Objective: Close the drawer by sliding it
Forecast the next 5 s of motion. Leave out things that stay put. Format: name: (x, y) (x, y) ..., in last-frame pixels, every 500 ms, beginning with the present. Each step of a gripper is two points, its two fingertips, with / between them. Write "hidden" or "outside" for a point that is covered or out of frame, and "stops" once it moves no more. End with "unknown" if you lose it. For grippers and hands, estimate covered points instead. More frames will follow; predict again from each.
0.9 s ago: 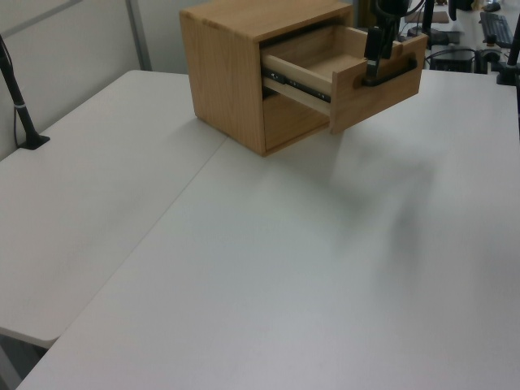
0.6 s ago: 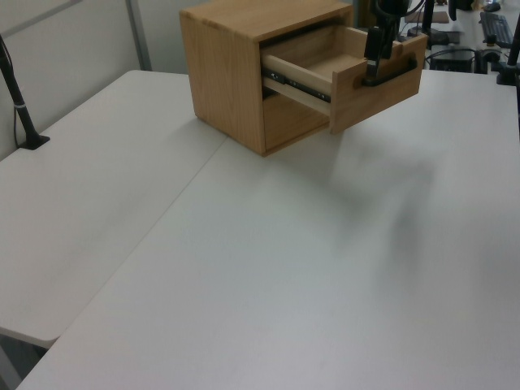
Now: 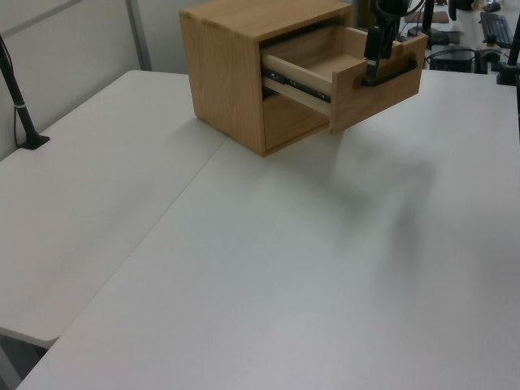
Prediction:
wooden drawer with black handle: (344, 76) (344, 76) (344, 76) (344, 76) (337, 73) (310, 61) (286, 50) (280, 46) stops
gripper: (384, 60)/(371, 76) (390, 62)/(383, 79) (410, 67)/(410, 84) (414, 83)/(410, 88) (396, 84)/(395, 84) (362, 69)/(362, 69) (326, 55)/(326, 55) (325, 53)/(324, 53) (370, 47)/(369, 47) (408, 41)/(401, 46) (399, 35)/(386, 49)

